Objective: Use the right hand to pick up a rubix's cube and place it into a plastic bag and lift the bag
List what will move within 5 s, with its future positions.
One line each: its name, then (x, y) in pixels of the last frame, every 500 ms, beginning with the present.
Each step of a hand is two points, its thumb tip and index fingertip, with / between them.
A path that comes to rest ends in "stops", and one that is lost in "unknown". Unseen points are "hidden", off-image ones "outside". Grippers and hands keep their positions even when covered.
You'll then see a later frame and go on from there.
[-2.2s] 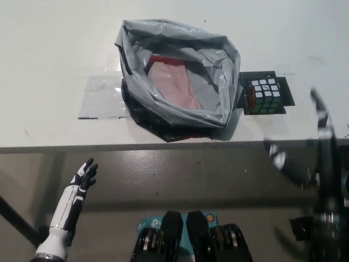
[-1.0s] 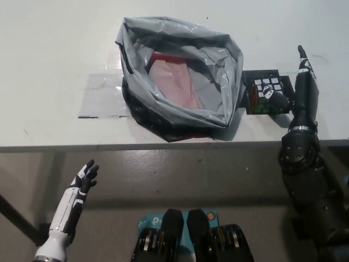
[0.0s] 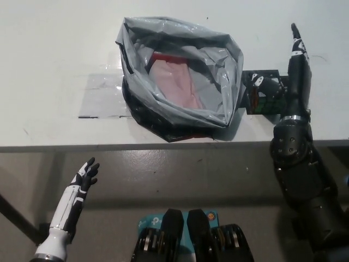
Rubik's cube: (267, 96) (267, 96) (267, 96) (269, 94) (274, 91) (285, 87) (299, 82) (310, 79) (303, 53) (303, 1) (228, 23)
left robot hand: (93, 174)/(93, 158) (92, 173)/(93, 157) (92, 171)/(93, 155) (91, 170)/(92, 154) (91, 169)/(92, 152) (90, 168)/(91, 151) (90, 168)/(91, 151) (90, 170)/(91, 153) (90, 172)/(91, 156) (91, 174)/(91, 158) (91, 177)/(92, 161)
right robot hand: (251, 75)/(293, 23) (250, 110)/(286, 66) (249, 109)/(286, 70) (251, 105)/(288, 68) (257, 95)/(287, 68) (273, 83)/(294, 70) (294, 73)/(321, 70) (314, 64)/(330, 77) (315, 38)/(320, 50) (329, 0)/(323, 0) (242, 3)/(254, 11)

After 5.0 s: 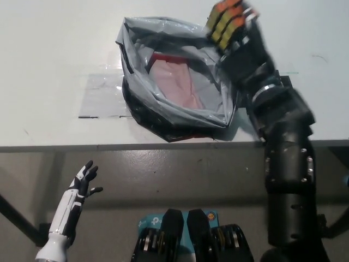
Rubik's cube: (228, 23) (214, 53) (203, 57) (182, 52) (172, 109) (164, 93) (162, 90) stops
right robot hand: (242, 3)/(254, 11) (218, 36)/(233, 46) (205, 41)/(221, 46) (181, 41)/(195, 26) (173, 35)/(193, 5) (161, 59)/(189, 14) (189, 27)/(246, 3) (234, 8)/(305, 0) (225, 43)/(265, 0) (224, 56)/(250, 12) (229, 62)/(248, 28)

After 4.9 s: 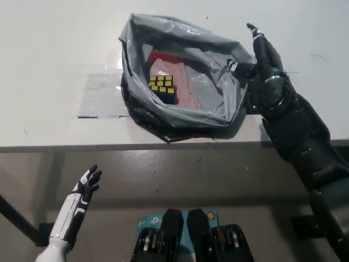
grey and black plastic bag: (183, 78) (184, 79) (182, 78) (175, 71) (163, 38) (149, 8) (141, 2) (148, 22) (151, 56) (152, 61) (174, 66)
left robot hand: (95, 181)/(96, 165) (95, 179)/(96, 163) (94, 175)/(96, 159) (95, 175)/(97, 159) (95, 174)/(98, 159) (95, 174)/(98, 159) (96, 171)/(99, 156) (97, 167)/(100, 152) (100, 168)/(103, 152) (103, 168)/(107, 152) (104, 169)/(108, 152)
right robot hand: (228, 61)/(248, 25) (230, 64)/(250, 42) (233, 56)/(248, 52) (230, 36)/(245, 32) outside outside outside outside outside (171, 4)/(184, 1) (203, 28)/(219, 8)

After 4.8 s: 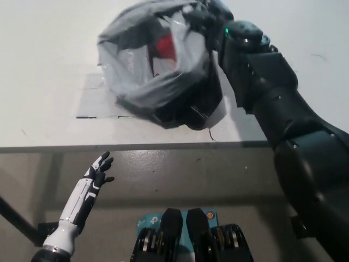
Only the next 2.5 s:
grey and black plastic bag: (162, 64) (185, 67) (182, 65) stops
left robot hand: (104, 169)/(108, 152) (105, 168)/(109, 152) (106, 165)/(109, 149) (107, 163)/(110, 147) (108, 154)/(112, 138) (108, 149)/(112, 133)
right robot hand: (184, 10)/(198, 2) (223, 37)/(245, 11) (229, 2)/(262, 0) outside (297, 28)/(348, 0) (287, 105)/(335, 58)

